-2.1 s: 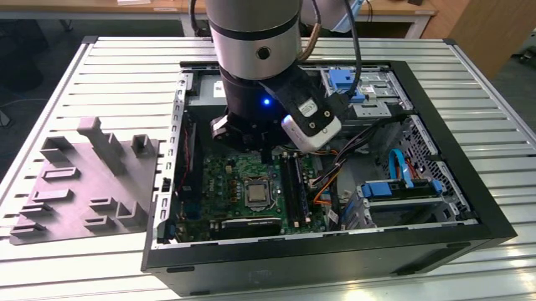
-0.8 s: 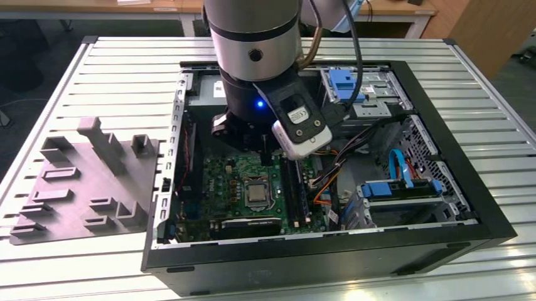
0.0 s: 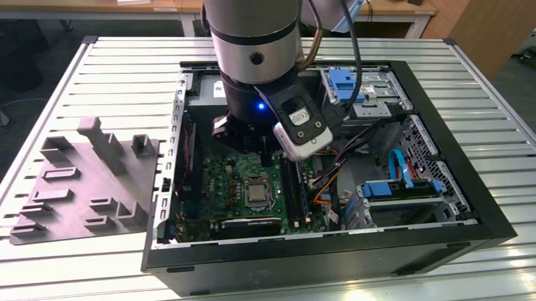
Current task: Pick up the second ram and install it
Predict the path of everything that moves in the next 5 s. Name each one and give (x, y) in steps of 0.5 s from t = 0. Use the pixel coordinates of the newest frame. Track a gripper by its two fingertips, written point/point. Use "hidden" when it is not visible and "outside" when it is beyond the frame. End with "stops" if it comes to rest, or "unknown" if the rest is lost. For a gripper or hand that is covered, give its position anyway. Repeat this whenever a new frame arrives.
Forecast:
gripper: (269, 168)/(268, 168) (270, 170)/(269, 170) (271, 172)/(270, 172) (275, 173)/(274, 173) (279, 174)/(278, 174) (283, 175)/(282, 175) (287, 177)/(287, 177) (289, 178)/(289, 178) (290, 179)/(289, 179) stops

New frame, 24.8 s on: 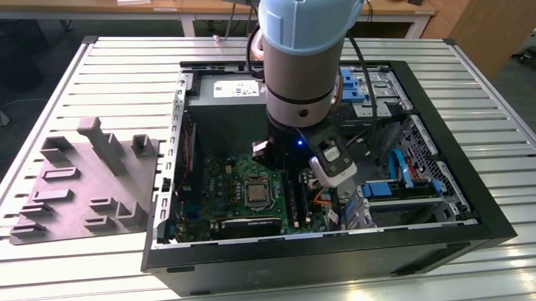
gripper: (297, 180)/(292, 180) (297, 179)/(292, 179) (297, 179)/(292, 179) (295, 179)/(295, 179) (295, 178)/(295, 178) (295, 178)/(295, 178) (295, 177)/(295, 177) (294, 174)/(294, 174) (293, 170)/(293, 170) (292, 166)/(292, 166) (291, 163)/(291, 163)

